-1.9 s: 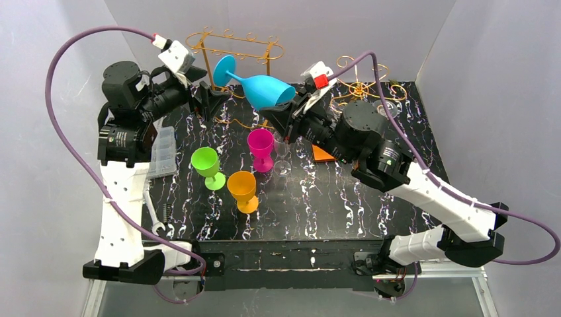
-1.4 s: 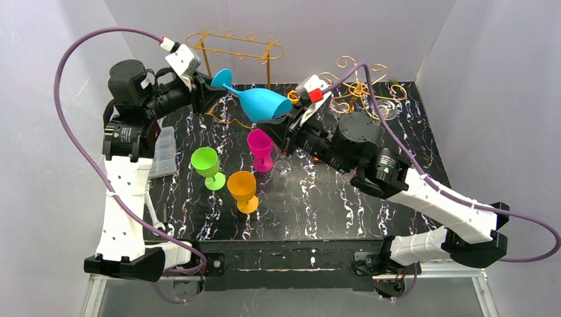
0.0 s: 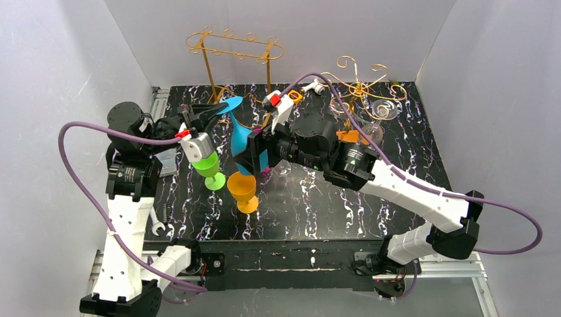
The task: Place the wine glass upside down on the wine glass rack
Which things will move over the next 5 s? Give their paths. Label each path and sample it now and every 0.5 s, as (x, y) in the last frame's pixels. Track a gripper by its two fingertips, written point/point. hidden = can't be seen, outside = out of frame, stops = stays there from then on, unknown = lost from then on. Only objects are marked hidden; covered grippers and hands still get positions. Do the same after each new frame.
blue wine glass: (244, 138) (276, 135) (308, 132) (340, 129) (339, 127) (333, 125) (334, 130) (342, 134) (338, 120) stops
robot's left gripper: (228, 106)/(228, 106) (225, 90)/(237, 126) (227, 97)/(240, 131) (228, 97)/(241, 131) (227, 99)/(241, 133) (228, 100)/(241, 134) (228, 101)/(241, 134) (228, 101)/(241, 134) (231, 100)/(243, 133) (241, 94)/(249, 126) (279, 76)/(281, 105)
robot's right gripper: (234, 157)/(255, 140) (263, 150)/(281, 139) (323, 144)/(345, 142) (331, 137)/(352, 141) (328, 134)/(348, 137) (317, 134)/(337, 133) (323, 143)/(343, 140) (329, 144)/(351, 143) (332, 143)/(358, 143) (346, 120)/(373, 121) (360, 83)/(382, 91)

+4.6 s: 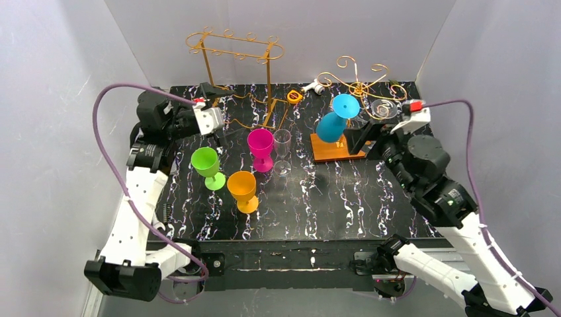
clear round wine glass: (377, 126) (377, 126) (377, 126) (377, 126) (377, 126) (377, 126) (377, 126) (378, 123) (375, 115) (373, 108) (373, 107)
robot's left gripper: (237, 95)/(247, 127) (272, 79)/(275, 108) (307, 71)/(305, 98) (315, 69)/(314, 89) (322, 71)/(320, 84) (324, 74)/(324, 76) (324, 74)/(324, 76) (324, 73)/(323, 75) (317, 79)/(317, 81) (319, 90)/(319, 92) (326, 89)/(326, 98)
robot's right gripper: (345, 129)/(372, 130) (356, 84)/(379, 91) (402, 73)/(422, 86) (405, 86)/(417, 98) (406, 83)/(412, 90) (404, 84)/(408, 89) (405, 86)/(410, 92) (403, 91)/(404, 93) (398, 82)/(400, 83) (390, 73)/(392, 74) (389, 69)/(390, 71)

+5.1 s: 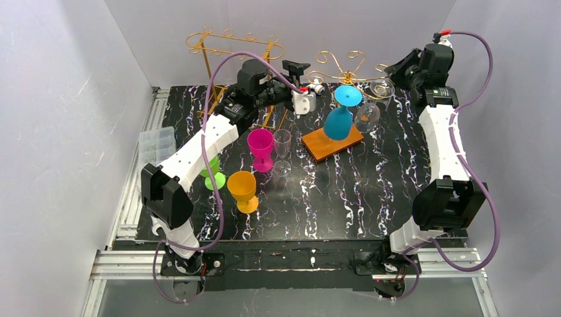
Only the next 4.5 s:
blue wine glass: (342, 113) (342, 114) (347, 115) (355, 119) (361, 121) (369, 122) (368, 122) stops
clear round wine glass: (373, 107) (375, 108) (376, 106) (377, 103) (379, 98) (382, 98) (380, 97) stops
robot's left gripper: (310, 68)/(312, 92) (315, 77)/(315, 82) (318, 87)/(318, 87) (329, 99)/(329, 99) (333, 96)/(333, 96) (338, 105)/(338, 105) (333, 106)/(333, 106) (328, 82)/(333, 104) (322, 76)/(331, 107) (315, 70)/(326, 104)
robot's right gripper: (389, 69)/(390, 71) (389, 69)/(391, 71) (388, 67)/(390, 68) (382, 64)/(384, 66) (377, 59)/(379, 61) (368, 48)/(382, 57) (367, 46)/(387, 59) (391, 40)/(410, 58) (396, 63)/(413, 81) (383, 90)/(400, 104)

